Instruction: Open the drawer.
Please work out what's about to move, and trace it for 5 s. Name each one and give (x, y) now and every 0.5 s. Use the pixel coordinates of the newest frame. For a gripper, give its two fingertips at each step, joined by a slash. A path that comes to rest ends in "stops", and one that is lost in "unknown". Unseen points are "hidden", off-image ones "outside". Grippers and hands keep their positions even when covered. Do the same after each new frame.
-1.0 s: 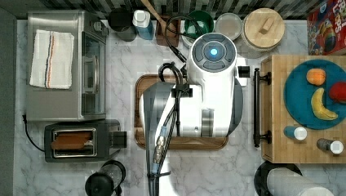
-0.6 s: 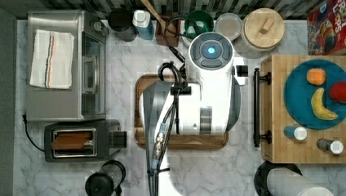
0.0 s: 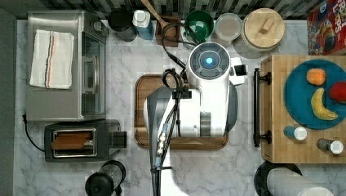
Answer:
wooden drawer with black handle: (309, 109) (309, 109) (309, 109) (309, 109) (309, 109) (309, 109) (309, 109) (309, 109) (308, 109) (296, 109) (272, 109)
gripper: (219, 95)/(196, 81) (234, 96)/(208, 93) (260, 89)/(233, 90) (278, 91)/(252, 91) (278, 85)/(252, 86) (272, 87)/(249, 89) (268, 99)/(246, 99) (265, 100)/(243, 99) (264, 102)/(241, 101) (252, 101)/(230, 98) (227, 96)/(206, 94)

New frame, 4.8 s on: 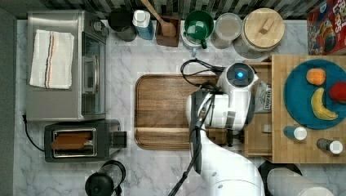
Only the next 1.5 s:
wooden drawer with black handle: (282, 109) (260, 109) (257, 109) (254, 109)
gripper: (238, 97)/(216, 95) (213, 96)/(192, 93) (210, 96)/(189, 93) (210, 96)/(188, 93)

